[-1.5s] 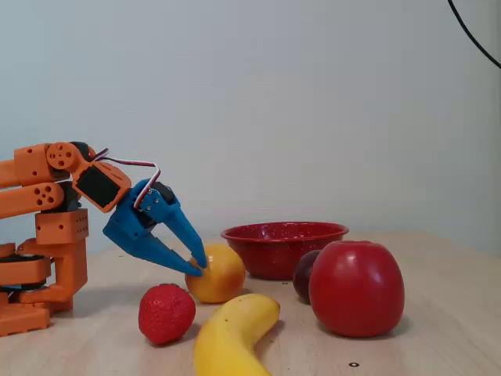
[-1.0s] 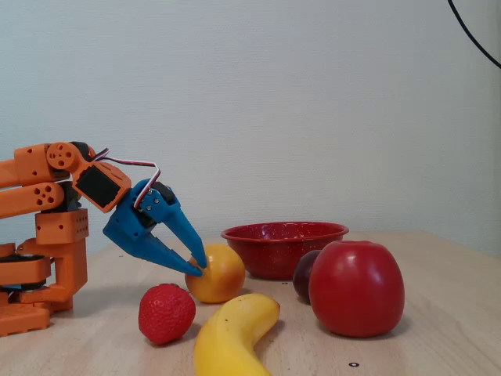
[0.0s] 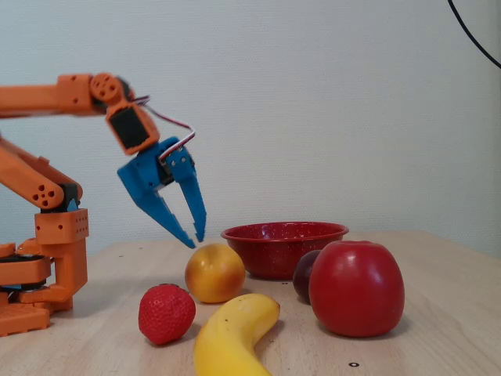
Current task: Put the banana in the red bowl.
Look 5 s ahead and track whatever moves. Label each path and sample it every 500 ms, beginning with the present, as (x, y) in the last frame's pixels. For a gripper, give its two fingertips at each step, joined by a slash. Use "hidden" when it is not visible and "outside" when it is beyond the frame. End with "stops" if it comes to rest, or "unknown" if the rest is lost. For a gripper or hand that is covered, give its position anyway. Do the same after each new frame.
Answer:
blue robot gripper: (193, 248)/(200, 241) (189, 241)/(209, 237) (186, 234)/(218, 233) (156, 274)/(254, 275) (148, 303)/(284, 294) (150, 337)/(287, 336) (160, 369)/(300, 366) (167, 371)/(302, 368) (178, 371)/(294, 368) (184, 370)/(277, 370) (185, 368)/(261, 363)

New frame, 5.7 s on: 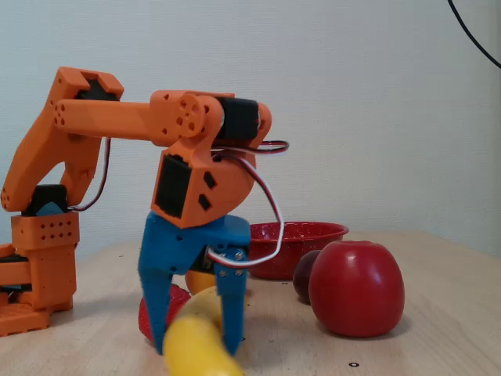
yellow banana: (200, 334) (233, 316) (276, 183) (283, 149) (287, 174) (289, 205) (277, 227) stops
blue robot gripper: (161, 354)/(232, 355) (186, 333)/(262, 317) (241, 217)/(298, 208) (256, 182)/(296, 162) (264, 203)/(292, 173) (273, 227)/(296, 198) (267, 215)/(289, 192) (257, 174)/(261, 166) (223, 235)/(227, 226) (214, 268)/(218, 260) (206, 271)/(210, 262)

